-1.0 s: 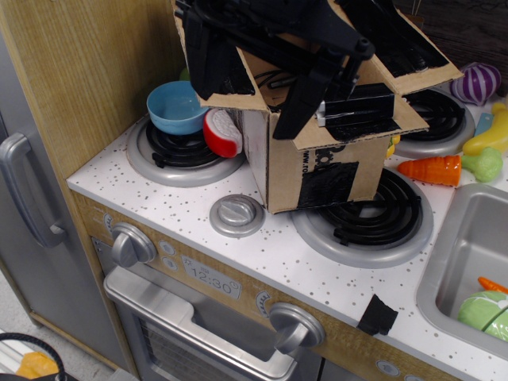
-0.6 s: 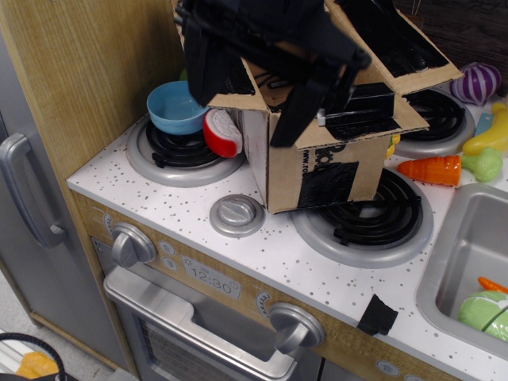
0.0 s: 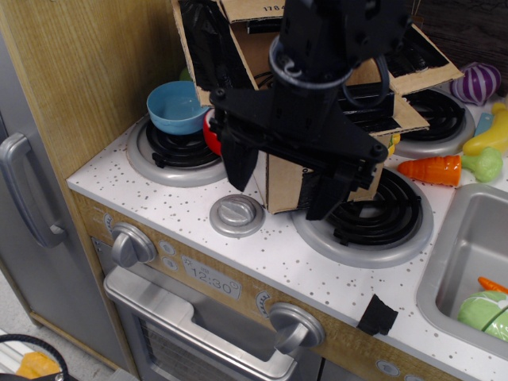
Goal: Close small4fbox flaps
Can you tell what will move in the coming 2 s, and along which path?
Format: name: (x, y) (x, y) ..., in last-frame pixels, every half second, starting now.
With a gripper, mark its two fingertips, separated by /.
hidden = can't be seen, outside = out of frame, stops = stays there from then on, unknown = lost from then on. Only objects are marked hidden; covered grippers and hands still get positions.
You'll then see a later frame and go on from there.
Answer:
black robot gripper: (240, 190)/(315, 219) (266, 181)/(337, 209) (268, 139)/(337, 171) (267, 83)/(331, 122) (252, 59)/(309, 100)

